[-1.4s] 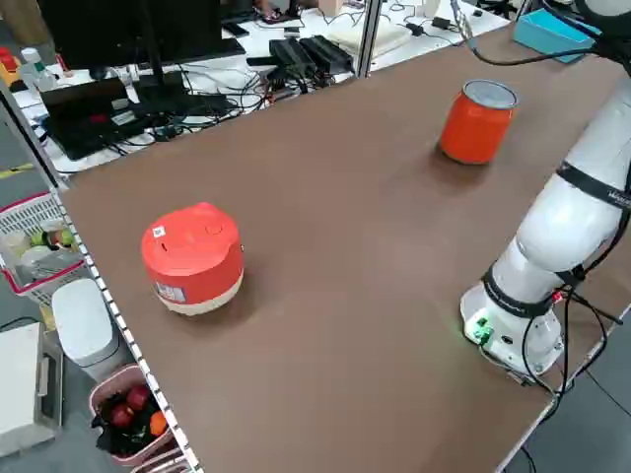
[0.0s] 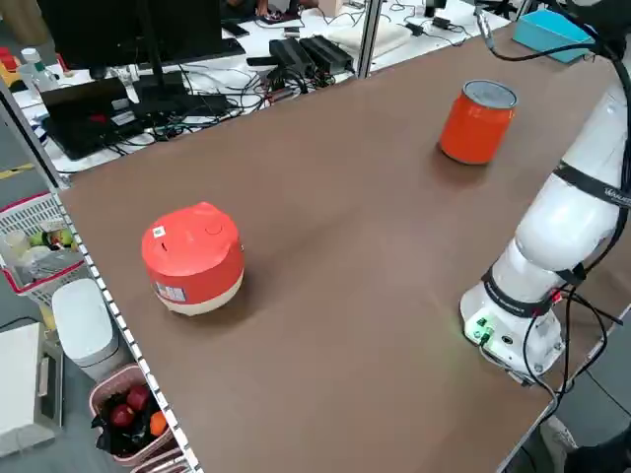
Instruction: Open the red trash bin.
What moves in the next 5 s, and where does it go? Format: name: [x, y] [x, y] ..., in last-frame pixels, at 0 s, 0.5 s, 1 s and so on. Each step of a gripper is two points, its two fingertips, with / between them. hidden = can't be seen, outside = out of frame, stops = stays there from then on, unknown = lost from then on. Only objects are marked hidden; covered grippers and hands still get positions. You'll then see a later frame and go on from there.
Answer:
black robot gripper: [429, 17]/[507, 0] [446, 45]/[525, 23] [459, 67]/[537, 43] [464, 81]/[539, 59] [468, 91]/[535, 73] [470, 97]/[522, 83] [470, 97]/[514, 87] [470, 97]/[506, 90] [470, 98]/[498, 91] [471, 98]/[491, 86] [459, 84]/[471, 73]

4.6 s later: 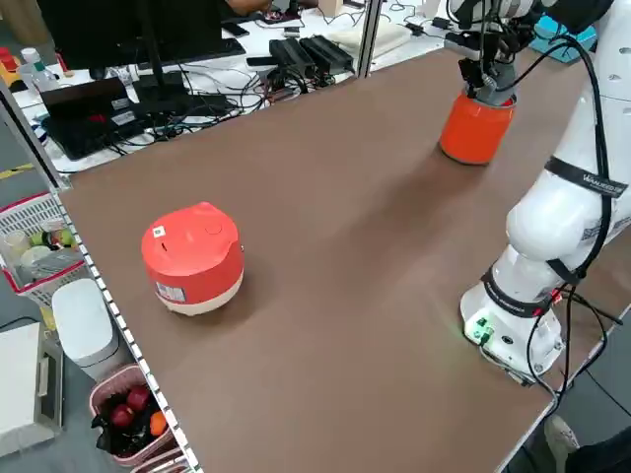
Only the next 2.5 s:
black robot gripper: [471, 98]/[490, 85] [456, 80]/[467, 70] [442, 63]/[443, 54] [433, 52]/[429, 45] outside outside

